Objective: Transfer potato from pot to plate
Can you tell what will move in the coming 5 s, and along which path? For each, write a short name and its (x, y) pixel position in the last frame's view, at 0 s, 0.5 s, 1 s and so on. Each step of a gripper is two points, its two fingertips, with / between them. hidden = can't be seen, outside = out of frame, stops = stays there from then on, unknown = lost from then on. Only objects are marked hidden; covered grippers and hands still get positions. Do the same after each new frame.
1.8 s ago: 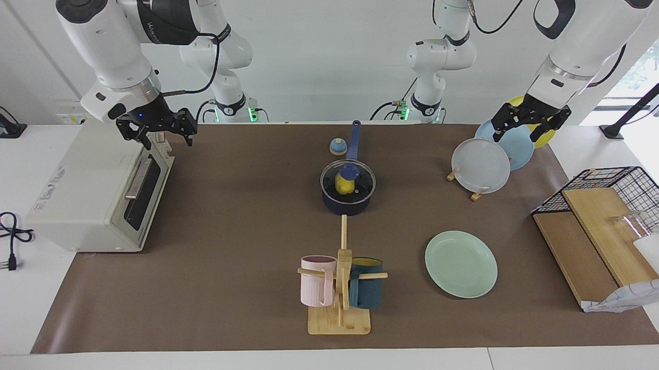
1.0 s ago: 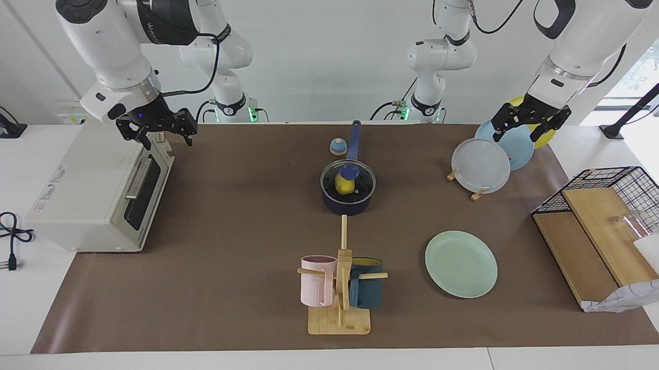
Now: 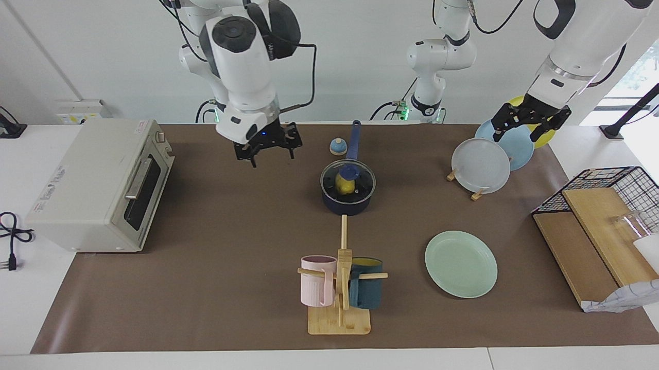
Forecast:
glass lid with blue knob: (347, 181) (347, 181) (347, 181) (348, 181) (348, 181) (336, 187) (273, 214) (233, 219) (210, 219) stops
robot's left gripper: (498, 139)/(533, 139) (498, 139)/(533, 139) (498, 139)/(533, 139) (498, 139)/(533, 139) (498, 139)/(533, 139) (498, 139)/(532, 139) (477, 142)/(511, 140) (377, 159)/(407, 156) (336, 182)/(363, 178) (334, 183)/(360, 179) (332, 185)/(357, 180)
robot's right gripper: (255, 165)/(290, 157) (336, 173)/(366, 169) (339, 181)/(368, 177) (340, 177)/(363, 174) (340, 178)/(359, 175) (332, 181)/(352, 178) (265, 210)/(286, 203) (205, 226)/(225, 218) (197, 219)/(219, 210) (187, 201)/(222, 193) (165, 155)/(203, 152)

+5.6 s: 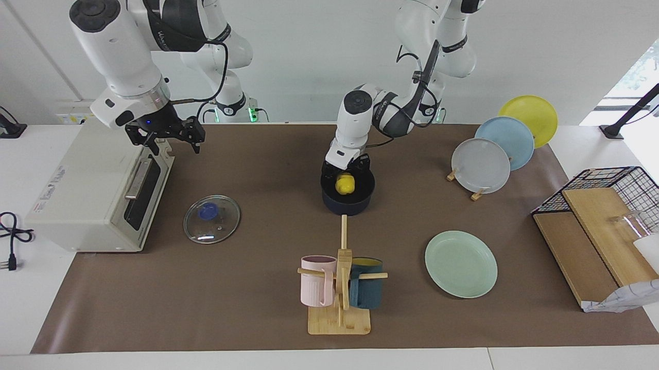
yellow potato: (345, 183) (345, 184) (348, 182) (407, 191) (452, 225) (464, 250) (461, 254) stops
robot's left gripper: (330, 182)/(355, 178) (335, 183)/(350, 180) (338, 182)/(354, 179) (388, 181)/(406, 177) (459, 217)/(477, 216) (457, 250)/(475, 249) (453, 250)/(473, 249) (470, 235)/(501, 233) (512, 145)/(547, 142) (496, 131)/(528, 128) (499, 124)/(532, 122)
robot's right gripper: (159, 152)/(196, 151) (160, 149)/(198, 148) (159, 149)/(197, 148) (158, 148)/(196, 147) (158, 148)/(195, 147) (145, 147)/(182, 148) stops

